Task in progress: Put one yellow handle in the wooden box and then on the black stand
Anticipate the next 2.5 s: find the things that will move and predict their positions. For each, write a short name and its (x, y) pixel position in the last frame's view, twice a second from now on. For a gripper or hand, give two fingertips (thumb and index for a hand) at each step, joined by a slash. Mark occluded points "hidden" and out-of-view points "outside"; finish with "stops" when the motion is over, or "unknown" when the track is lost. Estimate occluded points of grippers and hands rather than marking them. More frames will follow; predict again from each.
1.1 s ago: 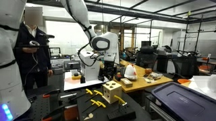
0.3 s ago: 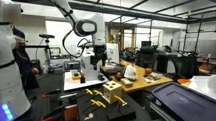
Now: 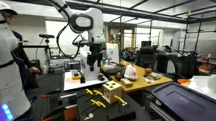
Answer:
white VR controller: hidden (20, 51) (21, 43) (19, 33) (18, 28) (16, 27)
human hand on the left: (20, 42)/(22, 44) (24, 51)/(27, 52) (24, 43)/(28, 44) (22, 32)/(25, 34) (20, 27)/(24, 29) (18, 26)/(22, 28)
gripper: (93, 71)/(99, 67) (89, 77)/(94, 71) (88, 81)/(89, 75) (84, 78)/(84, 74) (84, 65)/(85, 63) (78, 53)/(82, 53)

